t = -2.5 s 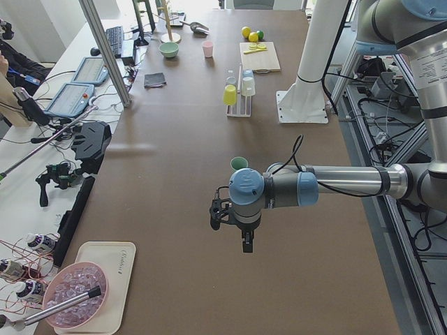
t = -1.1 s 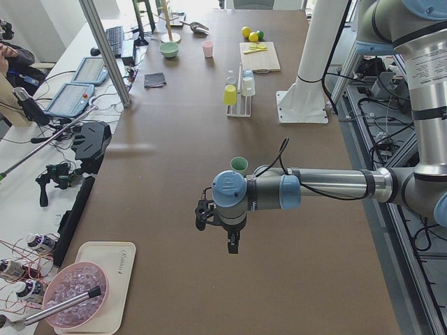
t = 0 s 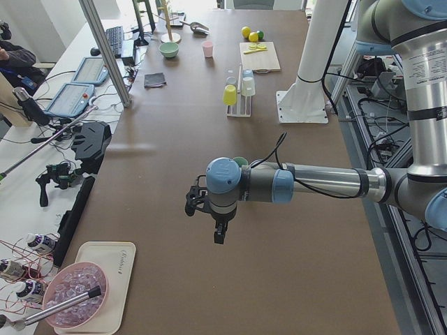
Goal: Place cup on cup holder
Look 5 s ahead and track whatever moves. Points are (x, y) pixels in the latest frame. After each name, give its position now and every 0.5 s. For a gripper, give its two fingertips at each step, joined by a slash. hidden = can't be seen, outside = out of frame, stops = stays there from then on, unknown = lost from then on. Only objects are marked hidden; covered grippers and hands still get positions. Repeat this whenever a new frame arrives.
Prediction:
robot's left gripper: (221, 237)/(226, 213) (208, 220)/(217, 199) (199, 198)/(213, 182) (199, 166)/(215, 157) (210, 147)/(228, 143) (224, 147)/(242, 144) (231, 150)/(249, 148) (229, 157)/(248, 155) (231, 159)/(250, 157) (231, 165)/(250, 163) (231, 169)/(249, 168)
robot's right gripper: (219, 9)/(221, 4) (216, 22)/(216, 16) (212, 29)/(210, 21) (213, 33)/(206, 26) (206, 40)/(197, 34) (205, 49)/(196, 44) (208, 50)/(198, 46) (210, 51)/(200, 47) stops

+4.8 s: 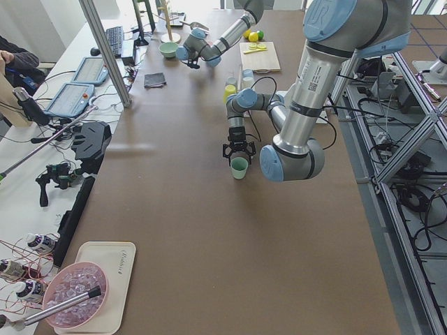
green cup: (239, 167) (239, 168) (239, 169) (239, 169) (239, 169) (239, 169) (240, 170) (239, 169) (239, 169) (232, 163) (219, 153)
pink cup: hidden hidden (207, 49) (207, 49) (207, 49) (207, 48) (207, 48) (205, 47) (201, 46) (197, 48) (194, 51)
robot's left gripper: (231, 167)/(249, 165) (231, 172)/(249, 170) (231, 176)/(250, 175) (231, 175)/(249, 174) (229, 174)/(248, 174) (230, 175)/(248, 174) (230, 177)/(249, 176) (231, 177)/(248, 176) (233, 178)/(247, 177) (224, 176)/(239, 175) (209, 161)/(224, 161)
robot's right gripper: (213, 53)/(202, 49) (213, 53)/(202, 50) (213, 52)/(202, 50) (213, 51)/(201, 49) (213, 50)/(202, 48) (213, 49)/(202, 47) (213, 48)/(205, 46) (211, 43)/(202, 42) (207, 45)/(198, 42) (202, 52)/(194, 49) (199, 53)/(191, 52)

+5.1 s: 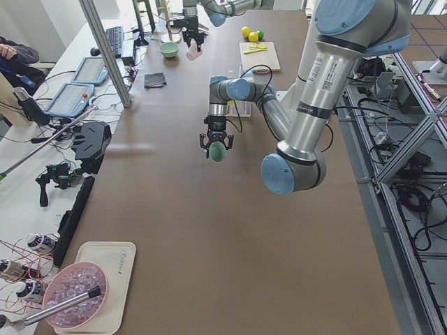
green cup: (217, 151) (216, 144) (214, 136) (210, 132) (207, 127) (211, 120) (216, 111) (230, 98) (243, 84) (246, 80) (246, 79)
pink cup: (193, 52) (194, 48) (194, 44) (198, 45) (204, 48) (215, 54) (223, 58) (225, 60) stops
robot's left gripper: (208, 159)/(223, 159) (206, 148)/(220, 150) (204, 142)/(218, 144) (199, 137)/(212, 141) (198, 127)/(211, 131) (201, 118)/(214, 123) (205, 110)/(218, 113) (222, 98)/(234, 100) (238, 85)/(251, 86) (238, 72)/(251, 72) (236, 75)/(249, 74)
robot's right gripper: (200, 53)/(191, 51) (204, 48)/(195, 48) (201, 46)/(191, 44) (199, 46)/(189, 44) (211, 51)/(201, 49) (222, 55)/(212, 54) (229, 61)/(219, 59) (232, 63)/(221, 60) stops

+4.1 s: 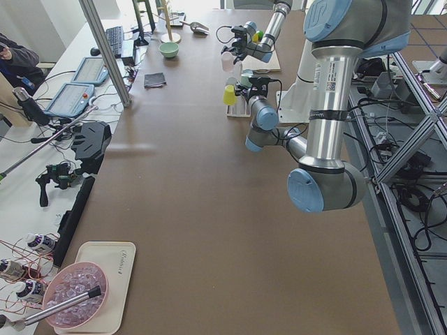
green cup: (245, 82) (246, 80) (247, 78) (247, 77) (248, 78) (249, 79) (249, 79) (249, 80) (249, 84) (249, 91) (249, 95)
pink cup: (228, 61) (228, 62) (228, 62) (228, 63) (229, 65) (230, 67) (230, 71) (230, 75) stops
robot's left gripper: (239, 82)/(252, 83) (237, 72)/(250, 71) (236, 75)/(249, 75) (241, 76)/(253, 75) (242, 77)/(255, 77) (242, 79)/(254, 78) (242, 80)/(254, 79) (242, 80)/(254, 79) (241, 79)/(256, 79) stops
robot's right gripper: (233, 64)/(223, 61) (233, 65)/(223, 62) (233, 65)/(223, 62) (234, 65)/(223, 63) (235, 66)/(224, 64) (237, 66)/(223, 63) (236, 63)/(222, 59) (237, 53)/(223, 50) (229, 32)/(216, 33) (222, 22)/(215, 21) (218, 16)/(217, 12)

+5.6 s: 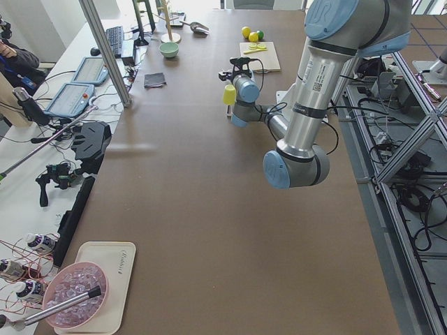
robot's left gripper: (223, 72)/(239, 71) (206, 90)/(222, 87) (202, 121)/(217, 117) (205, 157)/(219, 150) (213, 198)/(222, 181) (225, 229)/(227, 206) (226, 232)/(226, 208) (225, 238)/(230, 214) (226, 245)/(233, 222) stops
robot's right gripper: (223, 4)/outside outside outside outside outside outside (226, 0)/outside (224, 4)/outside stops

